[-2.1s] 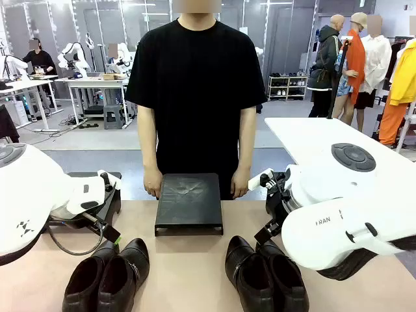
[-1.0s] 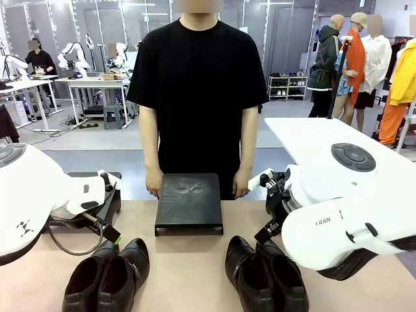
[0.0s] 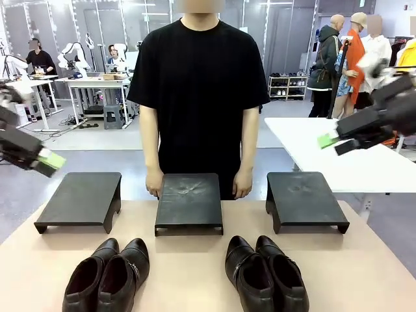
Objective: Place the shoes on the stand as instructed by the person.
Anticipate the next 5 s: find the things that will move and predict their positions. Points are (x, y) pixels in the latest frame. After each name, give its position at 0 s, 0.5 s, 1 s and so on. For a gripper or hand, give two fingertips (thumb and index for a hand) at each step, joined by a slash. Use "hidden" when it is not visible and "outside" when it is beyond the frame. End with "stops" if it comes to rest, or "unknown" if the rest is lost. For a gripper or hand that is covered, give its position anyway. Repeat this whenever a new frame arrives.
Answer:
hand on the left: (162, 191)/(159, 198) (164, 190)/(160, 197) (167, 189)/(162, 196) (167, 189)/(162, 196) (159, 194)/(155, 201) (148, 196)/(143, 203) (144, 196)/(140, 203) (149, 196)/(145, 203) (158, 194)/(154, 201) (164, 193)/(160, 200) (166, 192)/(162, 199)
hand on the right: (234, 192)/(235, 198) (234, 191)/(235, 197) (234, 190)/(235, 196) (240, 177)/(242, 182) (270, 116)/(276, 114) (256, 137)/(263, 142) (250, 149)/(266, 158) (252, 147)/(270, 159) (255, 146)/(275, 160) stops
robot's left gripper: (64, 167)/(57, 173) outside outside outside stops
robot's right gripper: (332, 152)/(315, 145) outside outside outside outside outside outside (411, 193)/(397, 168) (330, 213)/(304, 195) (303, 245)/(268, 234) (297, 269)/(262, 263)

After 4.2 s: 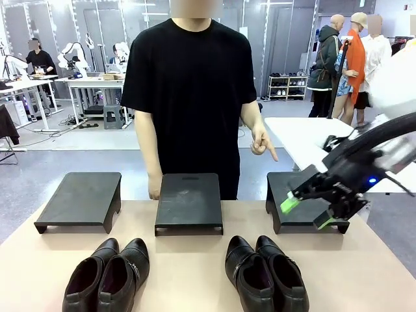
pair of black leather shoes: (267, 276) (267, 276) (267, 276) (267, 276) (267, 275) (268, 275) (269, 271) (295, 227) (315, 190) (315, 178) (311, 182)
hand on the right: (256, 147)/(277, 161) (257, 146)/(278, 161) (257, 146)/(279, 160) (258, 145)/(280, 160) (256, 144)/(277, 158) (254, 142)/(274, 156) (253, 141)/(271, 154) (252, 139)/(272, 155) (250, 137)/(271, 152) (249, 135)/(270, 149) (250, 133)/(271, 147)
robot's right gripper: (314, 225)/(284, 209) (298, 258)/(263, 249) (296, 272)/(260, 267) (292, 278)/(256, 276) (273, 288)/(270, 288) (273, 289)/(269, 289) (272, 283)/(269, 283) (300, 233)/(297, 234) (332, 190)/(329, 190) (320, 186)/(317, 186) (316, 190)/(314, 190)

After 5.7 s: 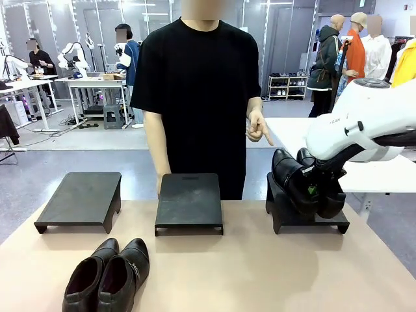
hand on the right: (251, 132)/(272, 145) (251, 132)/(273, 145) (252, 133)/(274, 147) (252, 133)/(274, 147) (251, 134)/(273, 147) (251, 134)/(273, 148) (250, 140)/(270, 154) (250, 143)/(271, 155) (248, 146)/(267, 158) (246, 154)/(261, 165) (243, 180)/(249, 188)
robot's right gripper: (314, 192)/(312, 192) (311, 191)/(309, 191) (309, 191)/(306, 191) (316, 188)/(300, 188) (320, 186)/(297, 185) (324, 186)/(297, 185) (324, 186)/(297, 185) (324, 186)/(297, 185) (334, 180)/(307, 174) (384, 189)/(369, 168) outside

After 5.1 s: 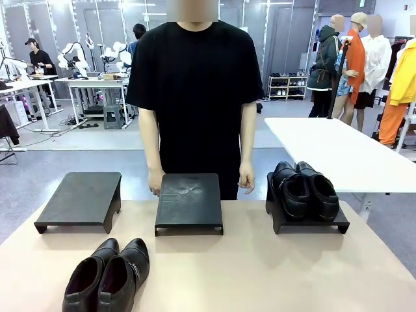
hand on the left: (163, 189)/(159, 196) (160, 190)/(158, 198) (146, 181)/(141, 191) (128, 170)/(120, 182) (111, 159)/(99, 173) (108, 162)/(96, 176) (109, 160)/(97, 173) (113, 154)/(100, 167) (117, 152)/(103, 165) stops
hand on the right: (242, 185)/(246, 193) (232, 189)/(235, 193) (227, 191)/(230, 195) (224, 191)/(226, 196) (220, 192)/(222, 198) (220, 192)/(222, 198) (225, 195)/(228, 201) (241, 197)/(245, 202) stops
robot's left gripper: outside outside outside outside outside (5, 162)/(4, 183) (56, 213)/(38, 222) (89, 245)/(61, 248) (112, 252)/(80, 256) (113, 264)/(80, 268) (113, 264)/(80, 268)

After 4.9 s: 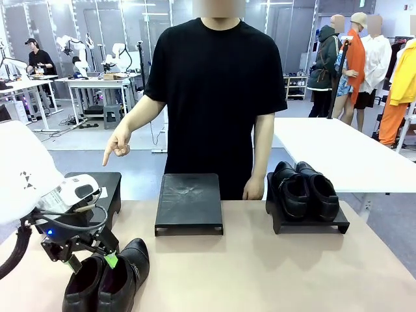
pair of black leather shoes: (107, 278) (107, 278) (107, 278) (106, 278) (106, 278) (99, 261) (84, 232) (75, 224) (66, 218) (66, 187) (67, 182)
hand on the left: (117, 152)/(103, 165) (114, 151)/(101, 166) (112, 151)/(100, 165) (112, 151)/(99, 165) (112, 151)/(99, 165) (112, 150)/(99, 164) (114, 150)/(101, 163) (116, 148)/(102, 162) (118, 147)/(105, 160) (123, 143)/(109, 154) (129, 135)/(114, 146)
hand on the right: (244, 197)/(248, 203) (242, 197)/(246, 203) (240, 197)/(244, 202) (239, 197)/(243, 202) (239, 197)/(243, 202) (240, 197)/(244, 202) (241, 197)/(245, 202) (243, 197)/(247, 202) (247, 198)/(251, 203) (252, 197)/(256, 202) (254, 197)/(258, 202)
robot's left gripper: (113, 265)/(80, 268) (118, 273)/(85, 276) (119, 277)/(87, 280) (114, 290)/(92, 292) (105, 291)/(101, 291) (99, 271)/(96, 271) (79, 233)/(76, 234) (78, 236)/(75, 237) (66, 224)/(63, 225) (62, 192)/(60, 192) (64, 185)/(61, 185)

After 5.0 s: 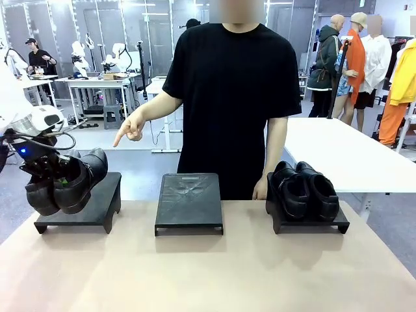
pair of black leather shoes: (67, 182) (71, 184) (76, 185) (75, 188) stops
hand on the left: (129, 135)/(114, 146) (121, 136)/(107, 147) (114, 136)/(100, 148) (109, 135)/(95, 147) (111, 136)/(98, 148) (114, 138)/(100, 150) (111, 138)/(98, 150) (116, 143)/(104, 155) (147, 163)/(142, 170) (157, 174)/(152, 182) (166, 185)/(162, 193)
hand on the right: (254, 197)/(258, 202) (241, 196)/(244, 201) (228, 196)/(231, 200) (227, 196)/(230, 200) (227, 196)/(230, 200) (231, 194)/(235, 198) (230, 194)/(234, 198) (229, 194)/(233, 198) (229, 196)/(232, 200) (231, 196)/(234, 200) (233, 196)/(236, 200)
robot's left gripper: (64, 185)/(61, 185) (72, 191)/(69, 191) (73, 189)/(71, 189) (73, 192)/(70, 193) (79, 192)/(61, 193) (80, 188)/(56, 189) (80, 188)/(56, 189) (80, 188)/(56, 190) (80, 184)/(55, 186) (54, 163)/(33, 176) outside

